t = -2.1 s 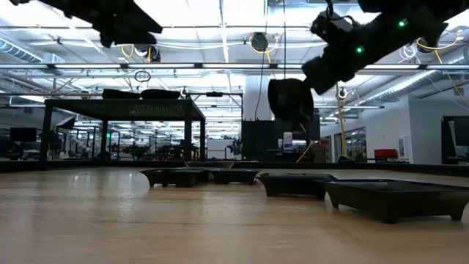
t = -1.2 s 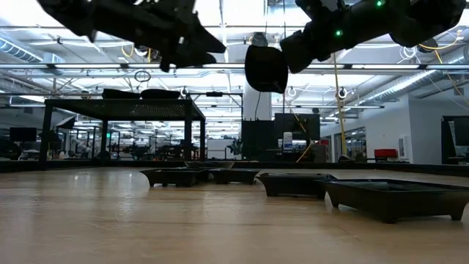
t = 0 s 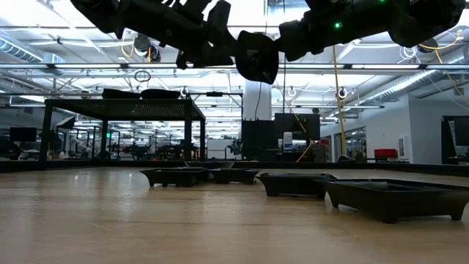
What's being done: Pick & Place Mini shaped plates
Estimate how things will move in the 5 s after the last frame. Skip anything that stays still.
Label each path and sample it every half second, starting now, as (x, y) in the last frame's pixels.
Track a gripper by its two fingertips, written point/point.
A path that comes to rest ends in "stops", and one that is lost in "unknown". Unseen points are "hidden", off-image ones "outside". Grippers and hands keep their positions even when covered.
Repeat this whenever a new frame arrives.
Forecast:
black rounded mini plate: (257, 57) (256, 57) (245, 44) (198, 34) (163, 59) (162, 75) (161, 88) (160, 94) stops
robot's left gripper: (234, 61)/(246, 54) (233, 57)/(238, 55) (234, 44)/(234, 43) (182, 29)/(182, 28) (147, 61)/(147, 61) (148, 71)/(148, 71) (145, 74)/(149, 72) (155, 64)/(160, 61) (173, 27)/(172, 24) (180, 26)/(180, 25) (179, 28)/(179, 26)
robot's right gripper: (272, 47)/(272, 47) (272, 47)/(272, 47) (267, 45)/(276, 43) (273, 52)/(287, 47) (273, 53)/(287, 49) (274, 53)/(287, 49) (274, 53)/(287, 49) (273, 53)/(287, 50) (257, 97)/(269, 104) (226, 148)/(242, 151) (222, 157)/(236, 163)

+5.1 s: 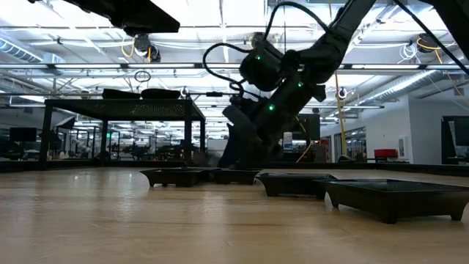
black rounded mini plate: (213, 163) (215, 155) (218, 147) (223, 124) (232, 78) (239, 38) (237, 34) (234, 30) (206, 41) (178, 52) (156, 63)
robot's left gripper: (179, 28)/(179, 26) (179, 29)/(179, 27) (178, 31)/(178, 29) (177, 51)/(181, 44) (203, 68)/(215, 61) (213, 51)/(223, 39) (215, 47)/(223, 36) (218, 41)/(220, 38) (215, 28)/(215, 28) (173, 41)/(173, 41) (144, 68)/(144, 68)
robot's right gripper: (220, 163)/(234, 169) (221, 165)/(228, 168) (227, 164)/(227, 164) (240, 111)/(240, 111) (257, 51)/(257, 51) (257, 32)/(257, 32) (253, 25)/(253, 25) (253, 24)/(253, 24) (247, 27)/(253, 26) (247, 34)/(262, 30) (248, 33)/(262, 32)

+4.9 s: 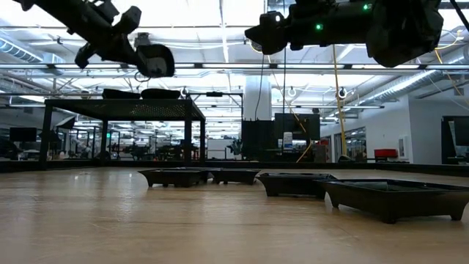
black rounded mini plate: (155, 61) (158, 73) (160, 85) (161, 93) (161, 93) (162, 95) (165, 98) stops
robot's left gripper: (142, 63)/(142, 63) (149, 77)/(150, 77) (147, 77)/(154, 74) (151, 58)/(163, 50) (153, 80)/(159, 76) (159, 96)/(161, 96) (169, 101)/(171, 101) (176, 88)/(177, 87) (162, 31)/(163, 29) (156, 19)/(157, 17) (150, 41)/(154, 31)
robot's right gripper: (248, 33)/(262, 31) (248, 34)/(262, 32) (247, 36)/(261, 34) (249, 42)/(263, 39) (248, 45)/(261, 42) (248, 44)/(261, 43) (247, 45)/(261, 44) (246, 51)/(258, 50) (322, 18)/(306, 43) (388, 107)/(352, 129) (395, 182)/(361, 188)

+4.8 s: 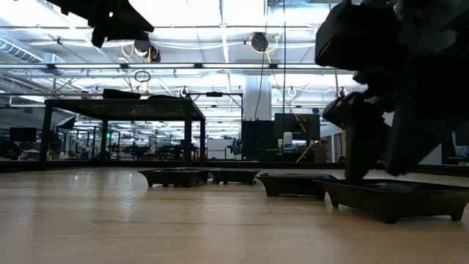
black square footed plate: (396, 199) (402, 199) (407, 185) (298, 62) (284, 62) (269, 61) (265, 55) (258, 50) (198, 66) (169, 83) (165, 92)
robot's left gripper: (151, 36)/(154, 29) (152, 46)/(157, 36) (159, 54)/(164, 45) (180, 50)/(184, 37) (219, 52)/(226, 44) (248, 52)/(258, 47) (249, 51)/(259, 47) (251, 46)/(251, 46) (187, 56)/(187, 56) (159, 86)/(159, 86) (157, 90)/(158, 89)
robot's right gripper: (391, 164)/(356, 174) (387, 184)/(366, 187) (389, 164)/(388, 164) (312, 54)/(312, 54) (294, 61)/(294, 61) (285, 57)/(285, 57) (281, 52)/(281, 52) (277, 45)/(280, 45) (282, 39)/(292, 37) stops

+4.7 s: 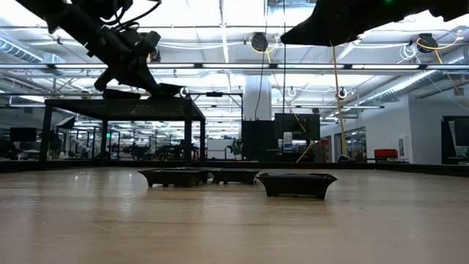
black square footed plate: (296, 186) (296, 186) (296, 186) (296, 186) (296, 185) (295, 183) (296, 183) (297, 183) (288, 153) (271, 103) (255, 54)
robot's left gripper: (159, 90)/(159, 89) (156, 91)/(159, 89) (153, 88)/(161, 84) (165, 47)/(170, 39) (167, 63)/(172, 56) (170, 71)/(175, 65) (170, 71)/(175, 64) (170, 71)/(175, 65) (170, 71)/(175, 64) (194, 51)/(197, 41) (225, 59)/(230, 49)
robot's right gripper: (283, 39)/(291, 37) (283, 39)/(291, 37) (282, 38)/(291, 39) (304, 96)/(297, 105) (296, 168)/(291, 170) (285, 149)/(278, 152) (283, 177)/(276, 176) (281, 175)/(281, 175) (284, 98)/(284, 98) (281, 52)/(281, 52) (263, 24)/(263, 24)

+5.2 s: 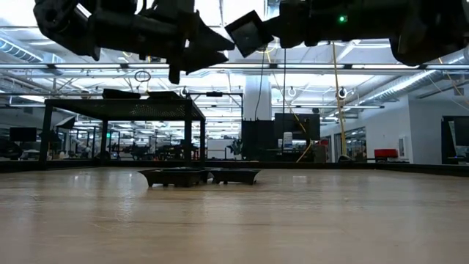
black square footed plate: (248, 34) (249, 33) (244, 27) (228, 34) (203, 52) (178, 69) (165, 78) (160, 83) (159, 85) (170, 92) (173, 94)
robot's left gripper: (228, 56)/(233, 45) (233, 37)/(237, 25) (234, 38)/(236, 34) (209, 31)/(209, 31) (162, 62)/(162, 62) (160, 80)/(160, 79) (153, 78)/(154, 78) (154, 77)/(154, 77) (153, 77)/(154, 77) (147, 82)/(149, 80) (168, 66)/(170, 62)
robot's right gripper: (262, 27)/(262, 27) (261, 25)/(261, 25) (261, 24)/(261, 24) (267, 16)/(273, 16) (266, 20)/(275, 20) (263, 26)/(272, 26) (263, 27)/(272, 26) (263, 27)/(272, 26) (263, 27)/(272, 26) (262, 30)/(271, 29) (261, 33)/(270, 33)

